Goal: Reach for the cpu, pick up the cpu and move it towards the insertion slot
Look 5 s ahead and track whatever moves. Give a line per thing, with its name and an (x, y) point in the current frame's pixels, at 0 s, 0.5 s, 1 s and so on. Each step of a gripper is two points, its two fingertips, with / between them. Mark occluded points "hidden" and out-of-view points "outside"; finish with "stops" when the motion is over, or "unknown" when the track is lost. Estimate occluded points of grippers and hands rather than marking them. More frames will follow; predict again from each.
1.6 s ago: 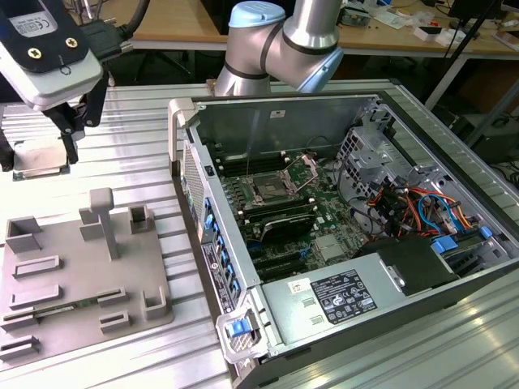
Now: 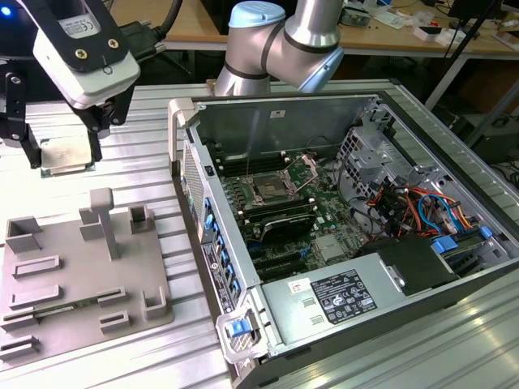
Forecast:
square silver CPU chip: (66, 156) (75, 155) (86, 153) (99, 152) (112, 150) (125, 148) (140, 147) (155, 145) (171, 143) (186, 141) (198, 140)
gripper: (96, 157)/(44, 164) (102, 156)/(52, 163) (113, 155)/(63, 162) (125, 153)/(77, 160) (136, 151)/(89, 157) (149, 149)/(104, 155) (163, 147)/(119, 153) (177, 145)/(135, 151) (190, 143)/(149, 149) (204, 142)/(164, 147) (215, 140)/(177, 146)

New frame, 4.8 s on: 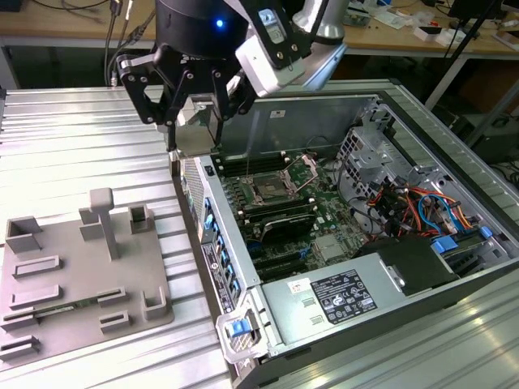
square silver CPU chip: (195, 140) (204, 140) (213, 139) (218, 139) (220, 138) (223, 138) (228, 138) (235, 137) (243, 137) (251, 136) (261, 135)
gripper: (211, 141)/(173, 146) (221, 140)/(183, 145) (229, 139)/(193, 144) (235, 138)/(198, 143) (235, 138)/(199, 143) (236, 138)/(200, 143) (242, 137)/(207, 142) (248, 137)/(214, 142) (256, 136)/(222, 141) (264, 135)/(231, 140) (272, 134)/(239, 139)

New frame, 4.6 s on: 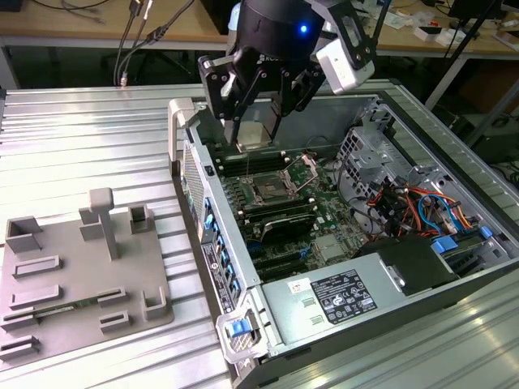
square silver CPU chip: (253, 135) (263, 134) (273, 134) (282, 133) (291, 132) (292, 132) (294, 132) (295, 132) (297, 131) (297, 129) (296, 127)
gripper: (266, 135)/(233, 140) (273, 134)/(241, 139) (283, 133)/(252, 138) (296, 132)/(265, 137) (302, 132)/(272, 137) (303, 132)/(273, 136) (303, 132)/(273, 136) (304, 132)/(274, 136) (307, 131)/(278, 136) stops

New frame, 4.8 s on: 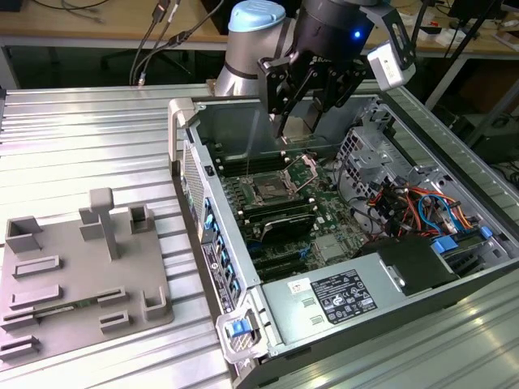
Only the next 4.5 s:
square silver CPU chip: (296, 128) (295, 125) (293, 120) (289, 113) (283, 107) (282, 105) (283, 105) (284, 105) stops
gripper: (306, 128)/(278, 132) (307, 128)/(279, 132) (303, 119)/(276, 122) (298, 112)/(272, 115) (293, 106)/(268, 109) (292, 103)/(267, 105) (293, 105)/(268, 106) (293, 104)/(268, 105) (298, 104)/(273, 105) (298, 105)/(274, 106)

